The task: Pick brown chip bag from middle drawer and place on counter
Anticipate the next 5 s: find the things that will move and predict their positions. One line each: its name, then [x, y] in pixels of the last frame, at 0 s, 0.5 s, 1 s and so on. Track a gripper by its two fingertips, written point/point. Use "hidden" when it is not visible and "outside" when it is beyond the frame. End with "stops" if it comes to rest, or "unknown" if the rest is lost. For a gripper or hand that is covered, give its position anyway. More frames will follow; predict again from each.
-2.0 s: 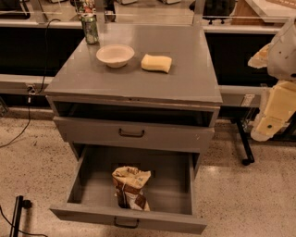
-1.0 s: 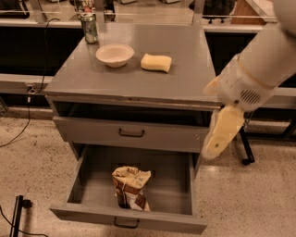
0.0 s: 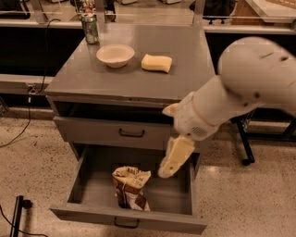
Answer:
robot gripper: [162, 175]/[163, 112] [148, 189]/[150, 127] [146, 185]/[149, 124] [132, 202]/[136, 143] [126, 208]/[131, 152] [125, 209]/[130, 155] [126, 210]/[134, 158] [127, 207]/[137, 164] [124, 199]/[132, 175] [125, 193]/[127, 182] [131, 187]/[132, 178]

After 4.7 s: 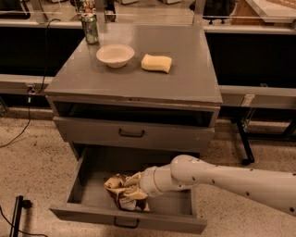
brown chip bag: [127, 193] [132, 187] [148, 174] [168, 159] [178, 135] [188, 108] [197, 87] [201, 73] [194, 56] [190, 38] [195, 32]
robot gripper: [124, 193]/[125, 184] [135, 184]/[135, 175] [155, 169]/[155, 159] [176, 149]/[176, 138] [186, 121]/[184, 110] [199, 89]/[196, 78] [209, 64]/[207, 53] [213, 48]/[213, 37] [202, 29]/[202, 18] [194, 11]/[195, 1] [199, 5]/[199, 0]

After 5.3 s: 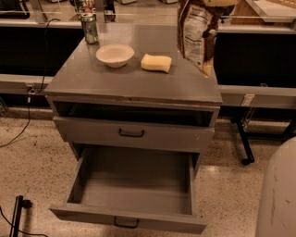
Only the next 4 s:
brown chip bag: [198, 28] [199, 29] [202, 31] [198, 41] [197, 45] [197, 47] [196, 46] [192, 47] [188, 48]
robot gripper: [203, 1]/[202, 0] [203, 3]/[202, 0] [206, 6]/[205, 0] [197, 17]/[197, 10] [194, 24]/[195, 16] [194, 30]/[196, 17] [191, 39]/[195, 16] [192, 42]/[190, 19] [193, 46]/[186, 22]

